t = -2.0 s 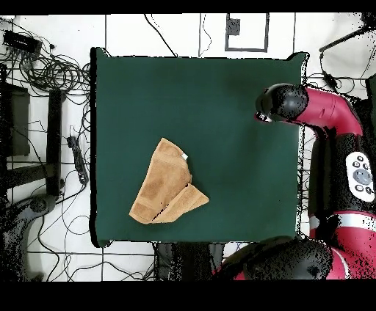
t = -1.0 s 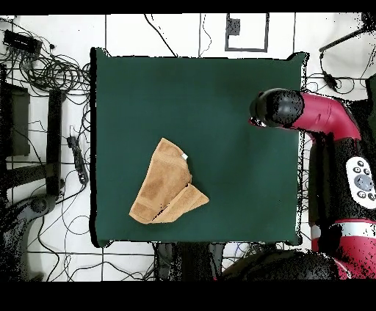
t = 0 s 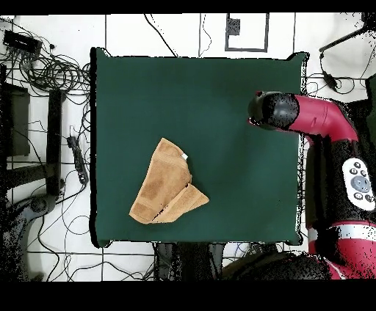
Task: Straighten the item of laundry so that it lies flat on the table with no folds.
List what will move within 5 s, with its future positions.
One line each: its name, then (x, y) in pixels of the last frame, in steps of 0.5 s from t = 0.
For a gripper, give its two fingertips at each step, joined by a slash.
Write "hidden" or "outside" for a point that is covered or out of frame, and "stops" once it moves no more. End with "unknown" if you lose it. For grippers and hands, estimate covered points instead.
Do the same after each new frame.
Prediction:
gripper: (255, 115)/(259, 104) (255, 116)/(259, 105) (248, 117)/(251, 105) (247, 120)/(251, 108) (247, 121)/(251, 110) (247, 122)/(251, 110) (246, 124)/(250, 112) (241, 125)/(245, 113) (237, 126)/(241, 115) (235, 128)/(239, 117) (233, 128)/(238, 116)

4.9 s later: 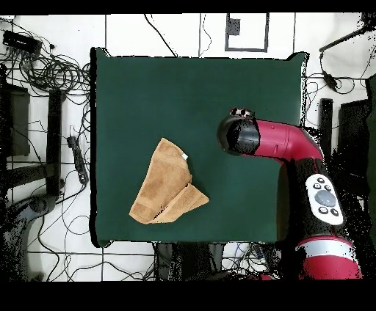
gripper: (234, 128)/(238, 117) (227, 130)/(232, 119) (221, 134)/(228, 124) (220, 139)/(228, 130) (218, 141)/(227, 133) (225, 143)/(235, 136) (229, 143)/(239, 137) (227, 144)/(237, 138) (224, 145)/(234, 138) (226, 147)/(235, 140) (223, 150)/(233, 143)

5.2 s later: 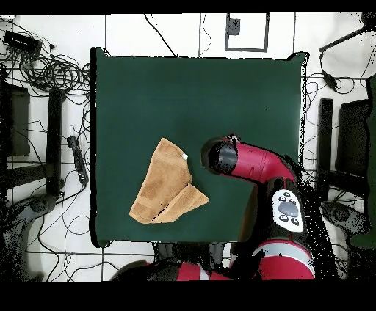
gripper: (223, 150)/(232, 143) (223, 147)/(232, 140) (222, 138)/(232, 131) (217, 128)/(227, 121) (210, 129)/(219, 122) (208, 133)/(216, 126) (208, 134)/(216, 127) (208, 134)/(217, 127) (208, 132)/(217, 124) (207, 127)/(215, 120) (204, 125)/(212, 117)

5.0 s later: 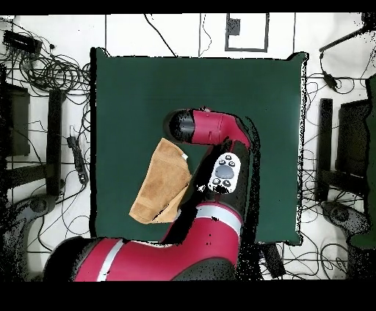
gripper: (204, 125)/(212, 117) (202, 125)/(210, 117) (199, 126)/(206, 118) (195, 125)/(203, 116) (195, 125)/(203, 117) (191, 124)/(199, 117) (183, 121)/(190, 113) (178, 115)/(186, 107) (178, 116)/(186, 108) (180, 121)/(188, 113) (180, 123)/(190, 116)

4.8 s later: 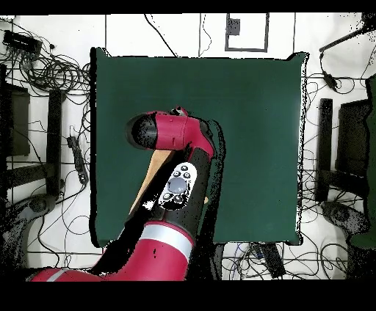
gripper: (180, 122)/(189, 114) (180, 123)/(189, 116) (175, 124)/(183, 117) (173, 125)/(181, 117) (168, 125)/(177, 118) (165, 126)/(173, 119) (169, 129)/(178, 122) (170, 129)/(179, 123) (170, 130)/(179, 124) (172, 134)/(181, 128) (172, 137)/(181, 132)

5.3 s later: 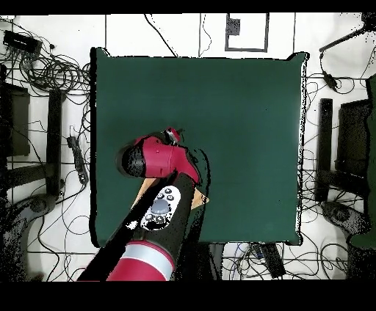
gripper: (172, 138)/(181, 132) (170, 136)/(179, 130) (169, 136)/(178, 131) (168, 140)/(177, 135) (169, 143)/(177, 137) stops

